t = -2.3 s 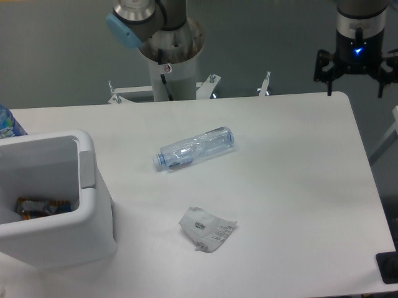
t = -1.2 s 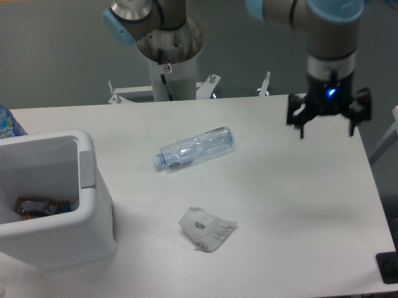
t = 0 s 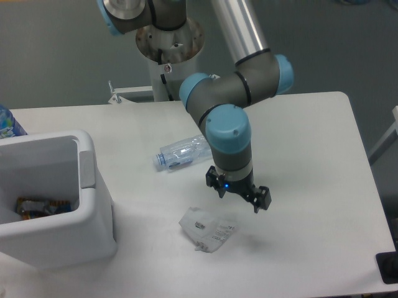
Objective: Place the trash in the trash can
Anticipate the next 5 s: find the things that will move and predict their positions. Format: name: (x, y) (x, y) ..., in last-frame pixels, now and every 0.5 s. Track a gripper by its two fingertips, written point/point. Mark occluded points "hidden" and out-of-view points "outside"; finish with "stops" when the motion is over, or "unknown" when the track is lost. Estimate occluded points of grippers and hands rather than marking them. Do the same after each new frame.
crumpled white wrapper: (207, 229) (207, 229) (203, 233) (195, 236) (192, 240) (200, 252) (162, 242) (69, 204) (12, 171) (57, 208) (51, 208)
gripper: (257, 209)/(224, 195) (239, 223)/(211, 204) (228, 233)/(202, 214) (214, 230)/(209, 227) (212, 228)/(212, 228) (223, 240)/(223, 240) (217, 241)/(217, 241) (130, 208)/(130, 208) (33, 175)/(33, 175) (61, 167)/(9, 162) (145, 158)/(92, 164)

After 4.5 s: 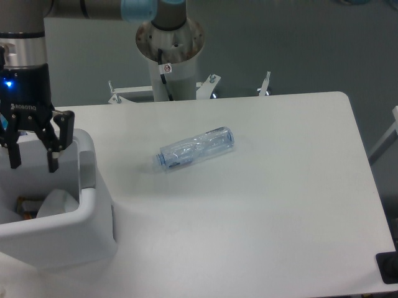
gripper: (61, 167)/(9, 162) (145, 158)/(92, 164) (291, 147)/(244, 159) (302, 123)/(261, 123) (267, 119)/(234, 109) (231, 135)/(202, 123) (193, 157)/(175, 134) (185, 161)/(170, 136) (183, 164)/(168, 140) (184, 170)/(170, 145) (184, 168)/(172, 150)

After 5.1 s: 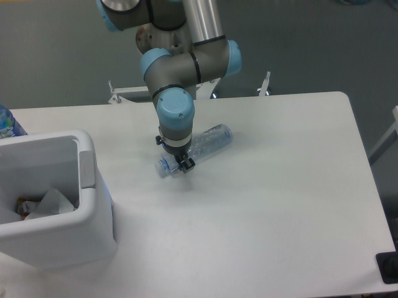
clear plastic bottle: (195, 150) (198, 152) (212, 160) (227, 168) (212, 163) (137, 163) (76, 165) (32, 172) (47, 196) (55, 210) (55, 210)
gripper: (184, 168)/(172, 150) (187, 170)/(176, 154) (202, 174)/(188, 159) (232, 185)/(205, 176) (226, 171)/(189, 168) (147, 171)/(108, 164) (37, 175)/outside outside (25, 205)/outside (197, 185)/(142, 188) (303, 144)/(254, 148)

